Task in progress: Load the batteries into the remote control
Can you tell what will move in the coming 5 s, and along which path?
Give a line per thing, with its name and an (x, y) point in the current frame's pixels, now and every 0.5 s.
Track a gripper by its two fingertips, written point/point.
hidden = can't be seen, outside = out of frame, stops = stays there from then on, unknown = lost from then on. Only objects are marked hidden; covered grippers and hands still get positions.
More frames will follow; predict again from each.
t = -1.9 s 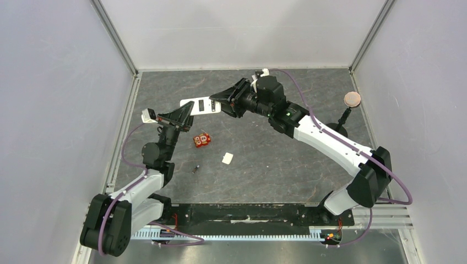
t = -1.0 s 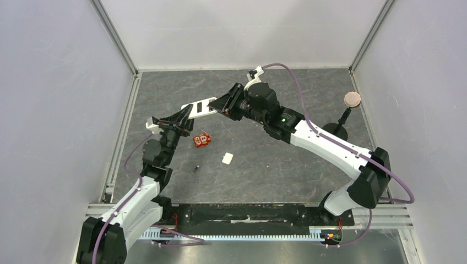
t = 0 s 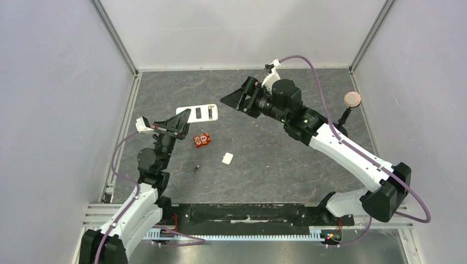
white remote control: (197, 113) (198, 112) (199, 111) (199, 112) (200, 114) (201, 114) (201, 114) (201, 112) (201, 111) (188, 112) (175, 114)
robot's left gripper: (190, 109)/(189, 108) (192, 108)/(192, 107) (193, 105)/(193, 104) (192, 105)/(192, 105) (193, 108)/(194, 107) (194, 108)/(195, 108) (195, 108)/(195, 107) (195, 106)/(195, 106) (196, 105)/(196, 105) (197, 105)/(197, 105) (171, 107)/(173, 106)
robot's right gripper: (222, 99)/(234, 105) (220, 112)/(230, 113) (220, 111)/(229, 111) (219, 111)/(230, 111) (218, 108)/(229, 108) (219, 110)/(225, 110) (218, 111)/(224, 111) (216, 112)/(222, 111) (216, 111)/(221, 110) (217, 113)/(224, 113) (212, 119)/(223, 115)

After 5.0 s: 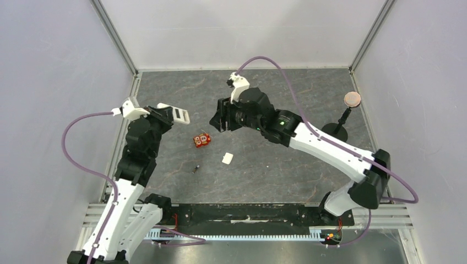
white remote control: (174, 114) (150, 121) (140, 125) (136, 132) (137, 136) (152, 137) (199, 139) (214, 138) (223, 139) (223, 141) (222, 143)
small dark battery: (196, 168) (196, 168) (196, 168) (196, 168) (201, 168) (213, 166) hidden hidden (229, 149) (228, 152) (228, 154)
robot's left gripper: (167, 109)/(169, 107) (135, 116)/(138, 115) (133, 120)/(136, 118) (130, 125)/(133, 124) (125, 132)/(128, 131) (146, 131)/(148, 130) (195, 132)/(197, 130) (219, 131)/(220, 129) (223, 134)/(224, 132) stops
robot's right gripper: (210, 122)/(221, 118) (199, 156)/(208, 153) (196, 162)/(204, 164) (197, 165)/(201, 166) (199, 166)/(200, 166) (220, 158)/(221, 158) (247, 127)/(247, 127) (238, 133)/(239, 133) (230, 148)/(230, 147) (228, 153)/(228, 153) (227, 157)/(227, 156)

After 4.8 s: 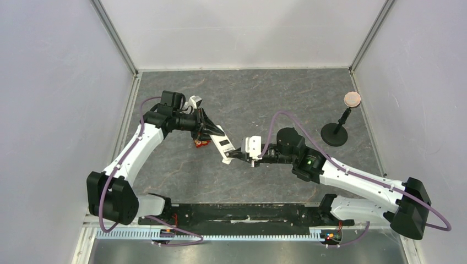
robot's right gripper: (228, 155)/(228, 154) (226, 160)/(227, 153) (227, 168)/(227, 149) (226, 148)/(236, 127) (229, 160)/(238, 150) (223, 157)/(231, 151) (224, 158)/(230, 154) (224, 161)/(228, 158) (224, 157)/(228, 152) stops

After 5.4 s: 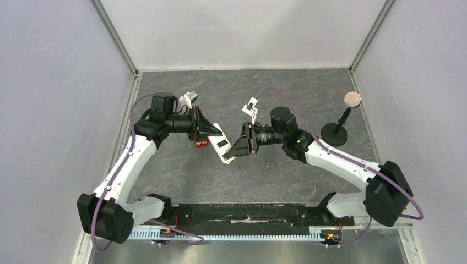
white remote control: (221, 141) (220, 138) (202, 131) (193, 132) (183, 133) (176, 133) (176, 131) (176, 130) (181, 127) (195, 123) (201, 119)
small dark battery: hidden hidden (213, 141) (204, 140) (195, 140) (188, 140) (189, 138) (189, 137) (194, 134) (209, 128) (216, 123)
white battery cover: (228, 158) (228, 158) (228, 158) hidden hidden hidden hidden hidden hidden (221, 123) (221, 120)
robot's left gripper: (221, 135)/(222, 134) (221, 132)/(222, 131) (204, 124)/(205, 123) (179, 130)/(181, 129) (170, 125)/(172, 123) (172, 126)/(174, 125) (174, 124)/(176, 123) (174, 122)/(176, 121) (174, 122)/(176, 121) (190, 122)/(191, 121) (195, 112)/(195, 111)
robot's right gripper: (227, 154)/(229, 153) (227, 152)/(232, 148) (236, 140)/(245, 135) (234, 166)/(239, 155) (232, 168)/(228, 154) (229, 163)/(225, 154) (230, 160)/(228, 156) (229, 159)/(229, 159) (223, 145)/(223, 145) (220, 117)/(220, 117) (226, 108)/(226, 108)

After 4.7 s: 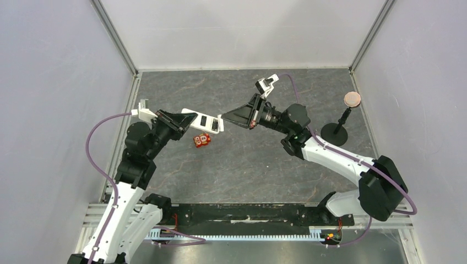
white remote control: (201, 121) (201, 117) (201, 113) (200, 112) (199, 112) (199, 113) stops
small dark battery: (216, 125) (216, 120) (216, 115) hidden hidden hidden hidden (214, 116) hidden hidden hidden
white battery cover: (221, 123) (220, 116) (219, 109) (217, 109) (216, 109) (216, 110) (217, 111) (218, 113) stops
robot's left gripper: (195, 115)/(195, 114) (195, 110)/(194, 108) (194, 108)/(193, 106) (194, 106)/(193, 104) (193, 106)/(192, 105) (193, 109)/(192, 107) stops
robot's right gripper: (222, 115)/(222, 115) (227, 104)/(227, 104) (223, 100)/(223, 100) (221, 101)/(221, 101) (220, 100)/(220, 100) (221, 104)/(220, 105) (223, 107)/(222, 110) (223, 110)/(223, 115) (223, 110)/(223, 114) (218, 109)/(219, 112) (216, 112)/(217, 114)

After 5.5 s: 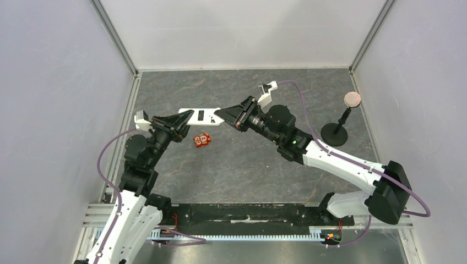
white remote control: (200, 117) (202, 119) (204, 122) (208, 123) (209, 125) (208, 125) stops
white battery cover: (218, 117) (220, 120) (223, 125) (227, 130) (229, 132) (229, 130) (227, 127) (223, 126) stops
robot's left gripper: (193, 112)/(192, 110) (195, 111)/(194, 109) (199, 117)/(198, 115) (203, 119)/(203, 117) (205, 121)/(205, 119) (202, 120)/(202, 118) (201, 117)/(201, 116) (200, 117)/(200, 115) (198, 118)/(198, 117) stops
robot's right gripper: (217, 111)/(218, 113) (217, 110)/(221, 112) (218, 117)/(223, 119) (218, 123)/(223, 125) (221, 127)/(225, 129) (223, 125)/(226, 129) (221, 116)/(224, 120) (216, 115)/(220, 120) stops

